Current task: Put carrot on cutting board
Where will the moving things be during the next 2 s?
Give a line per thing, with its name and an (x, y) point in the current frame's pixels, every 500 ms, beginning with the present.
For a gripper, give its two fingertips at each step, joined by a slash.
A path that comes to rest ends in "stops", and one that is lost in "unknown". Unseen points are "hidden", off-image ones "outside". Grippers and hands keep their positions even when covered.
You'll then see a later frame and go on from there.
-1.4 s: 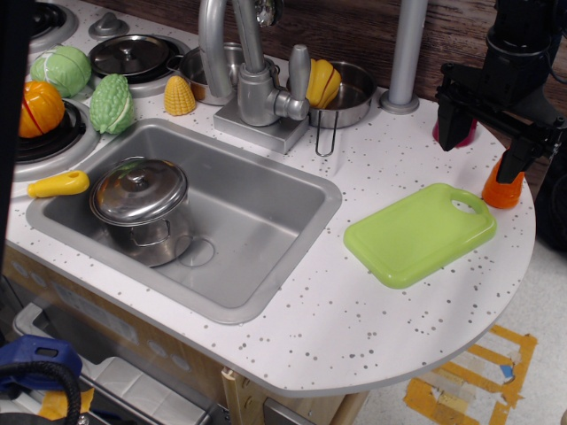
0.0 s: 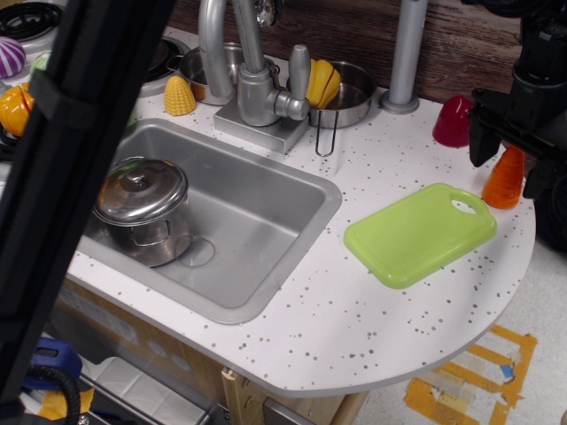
orange toy carrot: (504, 182) (504, 182) (490, 188) (466, 176) (431, 189)
green cutting board: (420, 234) (420, 234) (408, 238) (396, 243) (394, 244)
black robot gripper: (477, 166)/(529, 197) (484, 172)/(523, 195) (473, 181)/(505, 199) (449, 167)/(481, 188) (415, 179)/(447, 202)

